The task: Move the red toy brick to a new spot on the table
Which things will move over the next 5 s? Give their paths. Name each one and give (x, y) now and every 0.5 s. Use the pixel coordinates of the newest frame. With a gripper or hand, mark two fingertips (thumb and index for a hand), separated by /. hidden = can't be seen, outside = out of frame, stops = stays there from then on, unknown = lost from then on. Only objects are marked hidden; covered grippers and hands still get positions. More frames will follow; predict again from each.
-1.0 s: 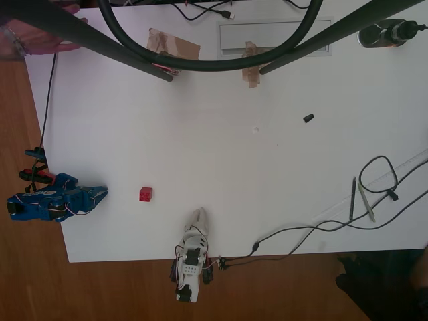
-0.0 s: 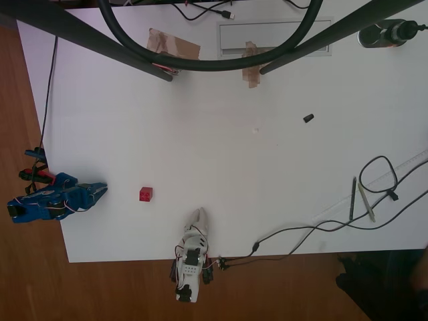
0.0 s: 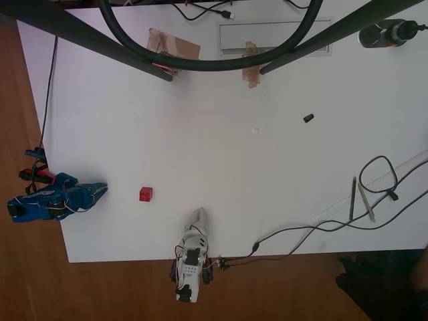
red toy brick: (146, 194) (146, 194) (146, 194) (146, 194) (146, 194) (146, 194) (146, 194) (146, 194) (140, 208) (117, 254) (86, 257)
human hand: outside outside outside outside outside outside outside outside outside (38, 30)/(50, 41) (13, 41)/(26, 51)
gripper: (110, 188)/(110, 186) (110, 188)/(110, 188) (110, 187)/(110, 187) (110, 187)/(110, 187) (126, 198)/(128, 191) (144, 203)/(149, 191) (148, 206)/(153, 192) (149, 201)/(151, 191) (148, 214)/(151, 208) (112, 268)/(120, 266) (78, 265)/(87, 264)

